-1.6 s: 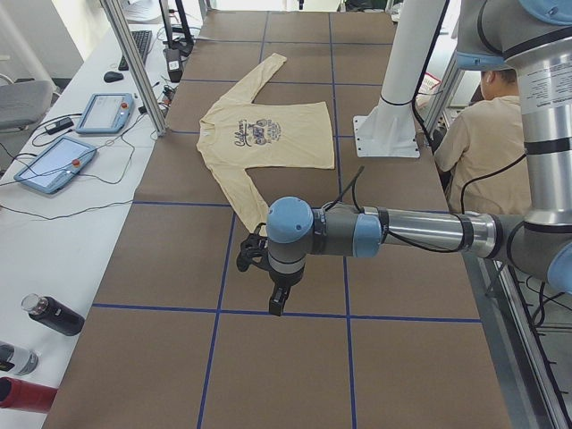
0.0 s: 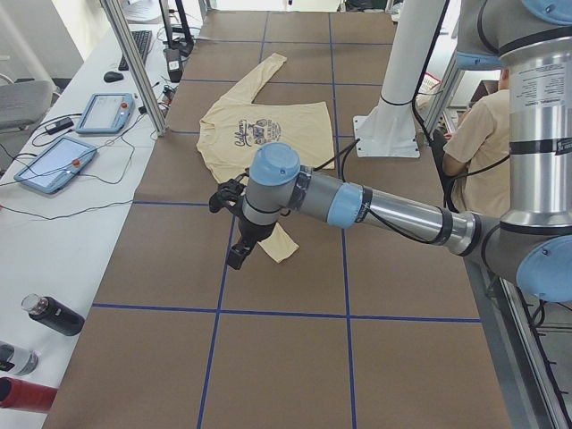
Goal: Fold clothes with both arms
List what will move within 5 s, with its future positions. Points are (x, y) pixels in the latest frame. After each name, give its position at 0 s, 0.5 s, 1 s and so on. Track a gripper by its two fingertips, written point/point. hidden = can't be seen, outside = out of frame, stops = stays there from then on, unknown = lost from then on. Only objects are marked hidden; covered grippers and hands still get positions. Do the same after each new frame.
robot's left gripper: (223, 255)/(246, 232) (193, 244)/(219, 224) (190, 247)/(214, 226) (191, 249)/(215, 227) stops
robot's right gripper: (283, 4)/outside (276, 8)/(271, 0) (274, 36)/(270, 29) (275, 51)/(273, 45) (275, 57)/(274, 51) (274, 58)/(273, 53) (274, 57)/(274, 54) (275, 57)/(274, 53) (275, 56)/(274, 54) (273, 55)/(273, 55) (266, 50)/(266, 50)

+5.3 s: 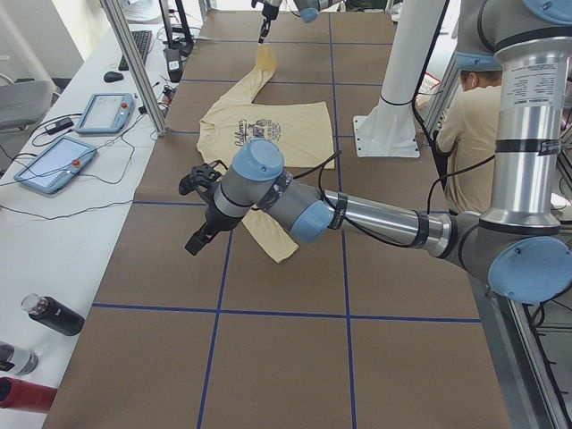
robot's left gripper: (193, 252)/(217, 230) (194, 253)/(217, 231) (194, 253)/(217, 231) (194, 253)/(217, 231) (194, 253)/(217, 231) (194, 254)/(217, 232) (193, 249)/(217, 228) (211, 229)/(231, 209) (237, 228)/(250, 206) (261, 240)/(268, 217) (267, 258)/(272, 237)
robot's right gripper: (260, 44)/(260, 44) (245, 61)/(245, 61) (222, 90)/(222, 90) (220, 118)/(220, 118) (229, 133)/(229, 133) (224, 131)/(227, 126) (217, 107)/(224, 95) (228, 68)/(231, 57) (253, 36)/(249, 26) (264, 22)/(260, 13) (266, 21)/(262, 12)

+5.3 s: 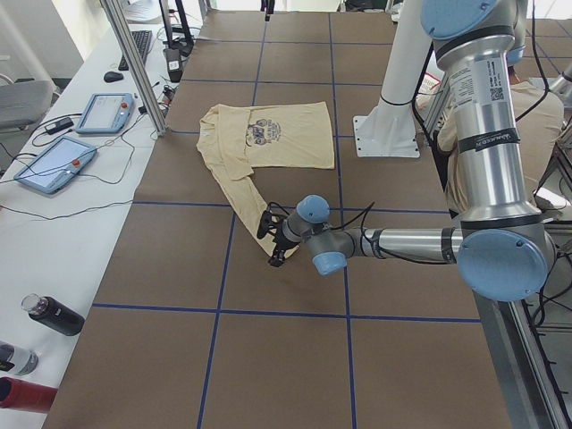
pale yellow long-sleeved shirt: (256, 150) (256, 150) (256, 150) (256, 150) (256, 150) (256, 150) (256, 148) (257, 144) (259, 139) stops
robot's left gripper: (270, 262)/(274, 242) (274, 261)/(278, 246) (275, 260)/(278, 248) (276, 263)/(279, 251) (276, 264)/(279, 254) (279, 250)/(279, 250) (268, 214)/(268, 214) (245, 147)/(245, 147) (229, 108)/(229, 108) (223, 89)/(223, 89) (230, 91)/(230, 91)

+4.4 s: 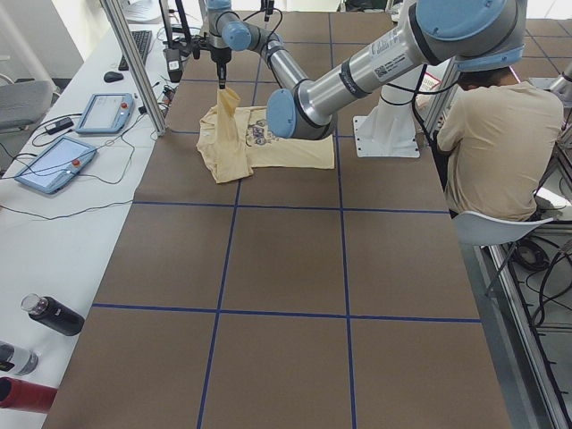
robot's left gripper: (223, 89)/(223, 89) (230, 91)/(230, 91) (230, 88)/(228, 84) (238, 91)/(234, 75) (257, 115)/(257, 97) (279, 143)/(280, 124) (307, 166)/(306, 147) (321, 172)/(319, 155) (326, 172)/(325, 159) (331, 170)/(330, 160) (332, 169)/(332, 161)
robot's right gripper: (266, 22)/(262, 13) (266, 22)/(262, 13) (266, 22)/(262, 13) (265, 27)/(262, 19) (273, 55)/(272, 47) (297, 79)/(296, 70) (309, 84)/(309, 74) stops

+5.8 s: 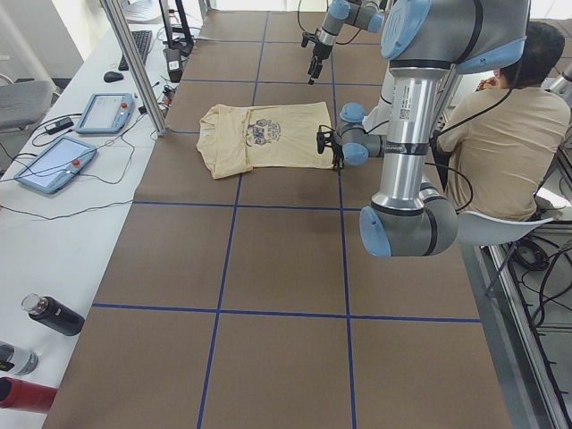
pale yellow long-sleeved shirt: (262, 138) (262, 138) (262, 138) (262, 138) (262, 138) (262, 138) (262, 138) (262, 137) (263, 137) (268, 134) (275, 131)
robot's left gripper: (335, 169)/(334, 164) (335, 165)/(335, 165) (334, 162)/(334, 162) (334, 157)/(334, 157) (334, 156)/(334, 156) (334, 157)/(334, 157) (334, 157)/(334, 157) (334, 158)/(334, 158) (334, 157)/(334, 157) (334, 155)/(334, 155) (347, 127)/(347, 127)
robot's right gripper: (310, 84)/(309, 75) (310, 84)/(309, 75) (310, 85)/(309, 76) (313, 97)/(312, 87) (314, 106)/(313, 99) (317, 107)/(316, 100) (321, 107)/(320, 102) (321, 106)/(321, 102) (321, 106)/(321, 102) (321, 102)/(321, 102) (334, 84)/(334, 84)

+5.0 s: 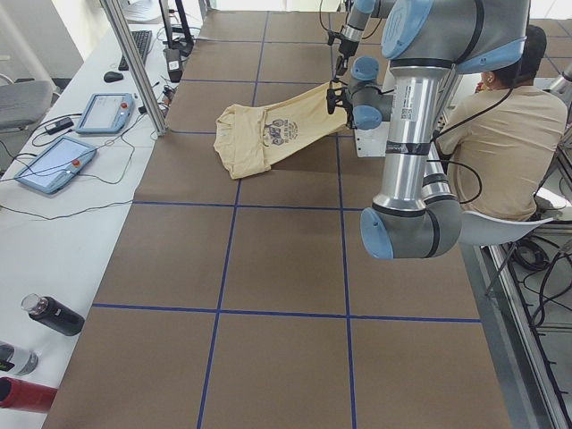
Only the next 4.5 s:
pale yellow long-sleeved shirt: (274, 131) (291, 132) (302, 134) (296, 136) (291, 138) stops
robot's left gripper: (347, 128)/(347, 128) (370, 105)/(370, 105) (347, 122)/(347, 122) (314, 134)/(314, 134) (295, 135)/(295, 135) (278, 146)/(278, 146) (270, 161)/(270, 161) (271, 157)/(272, 145) (289, 160)/(289, 142) (311, 167)/(310, 149)
robot's right gripper: (333, 84)/(333, 84) (357, 62)/(357, 62) (336, 73)/(336, 73) (306, 80)/(306, 80) (286, 85)/(286, 85) (277, 89)/(277, 89) (270, 101)/(271, 101) (264, 101)/(266, 94) (264, 96)/(266, 86) (265, 94)/(266, 85)

